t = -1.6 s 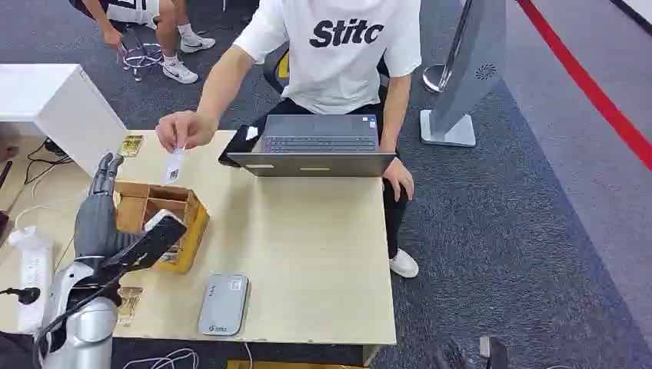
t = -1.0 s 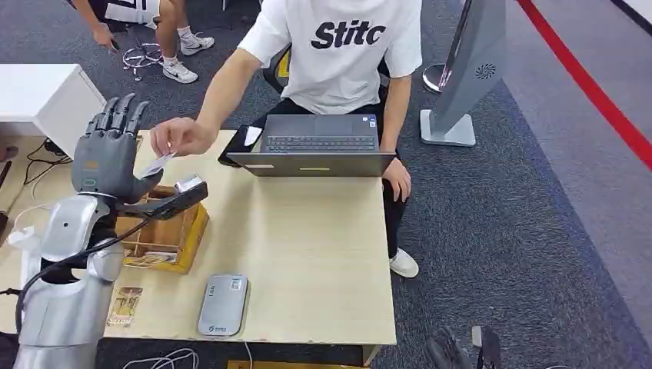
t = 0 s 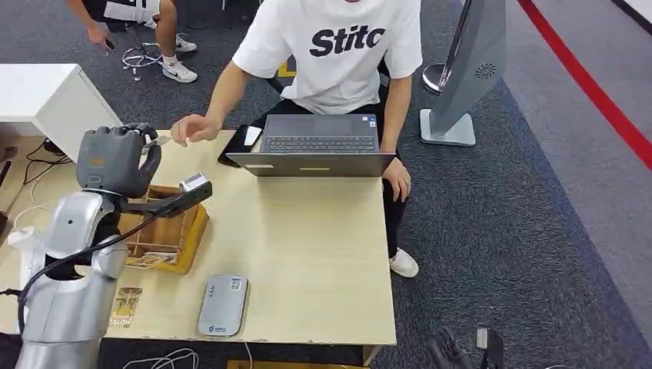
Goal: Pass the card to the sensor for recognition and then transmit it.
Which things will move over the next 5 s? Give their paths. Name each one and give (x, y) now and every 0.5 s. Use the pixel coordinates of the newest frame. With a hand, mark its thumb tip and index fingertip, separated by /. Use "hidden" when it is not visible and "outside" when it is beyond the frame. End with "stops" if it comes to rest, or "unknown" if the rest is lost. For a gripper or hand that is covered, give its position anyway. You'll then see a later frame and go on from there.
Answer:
white ID card: (155, 144) (182, 199) (210, 255) (211, 264) (213, 275) (214, 266) (198, 219) (165, 167) (163, 143) (180, 121) (146, 146)
left robot hand: (156, 147)/(155, 136) (182, 203)/(182, 190) (209, 259)/(209, 245) (212, 268)/(211, 253) (214, 280)/(213, 263) (216, 273)/(214, 256) (199, 226)/(194, 209) (168, 172)/(160, 156) (162, 168)/(151, 142) (181, 194)/(165, 145) (213, 262)/(204, 193)
right robot hand: (467, 355)/(444, 330) (468, 357)/(444, 332) (469, 359)/(444, 334) (472, 358)/(449, 332) (469, 354)/(446, 328) (466, 350)/(443, 324) (467, 353)/(443, 328) (468, 356)/(445, 332) (470, 359)/(447, 334) (470, 362)/(444, 337) (464, 367)/(439, 350)
human hand on the left: (192, 140)/(182, 144) (197, 138)/(191, 145) (203, 137)/(199, 146) (202, 137)/(198, 146) (202, 138)/(198, 147) (200, 137)/(196, 144) (194, 143)/(180, 145) (183, 156)/(168, 163) (169, 141)/(170, 153) (170, 116)/(164, 126) (149, 134)/(142, 136)

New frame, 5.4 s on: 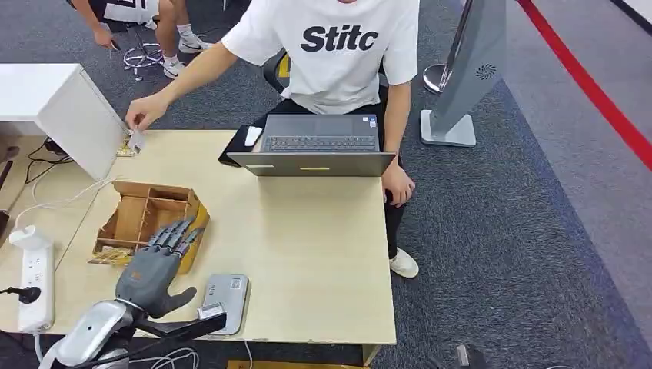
white ID card: (137, 141) (151, 147) (159, 151) stops
left robot hand: (194, 291)/(202, 228) (174, 276)/(178, 216) (163, 271)/(165, 212) (164, 274)/(167, 215) (164, 275)/(167, 216) (161, 275)/(165, 215) (160, 281)/(164, 220) (156, 286)/(159, 225) (145, 278)/(145, 217) (138, 269)/(140, 225) (136, 263)/(141, 246)
right robot hand: outside outside (444, 364)/(421, 343) (444, 366)/(421, 346) (446, 366)/(424, 347) (448, 367)/(426, 350) stops
human hand on the left: (140, 128)/(131, 127) (138, 138)/(124, 140) (135, 147)/(117, 152) (144, 149)/(128, 154) (162, 157)/(145, 164) (179, 178)/(145, 186) (187, 187)/(144, 194) stops

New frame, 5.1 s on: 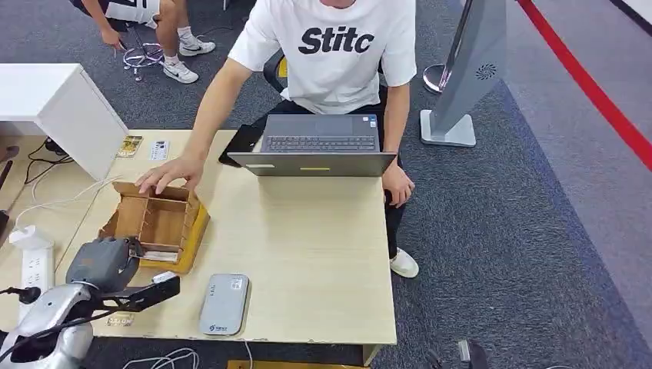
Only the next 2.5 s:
gold printed card: (141, 260) (136, 191) (133, 143) (138, 128) (135, 126) (125, 133)
left robot hand: (135, 262)/(142, 250) (120, 188)/(129, 178) (116, 141)/(124, 129) (123, 130)/(126, 116) (129, 141)/(111, 103) (134, 165)/(84, 89)
human hand on the left: (189, 188)/(143, 192) (177, 174)/(136, 181) (161, 151)/(134, 160) (149, 126)/(139, 137) (136, 120)/(133, 126) (124, 125)/(118, 123)

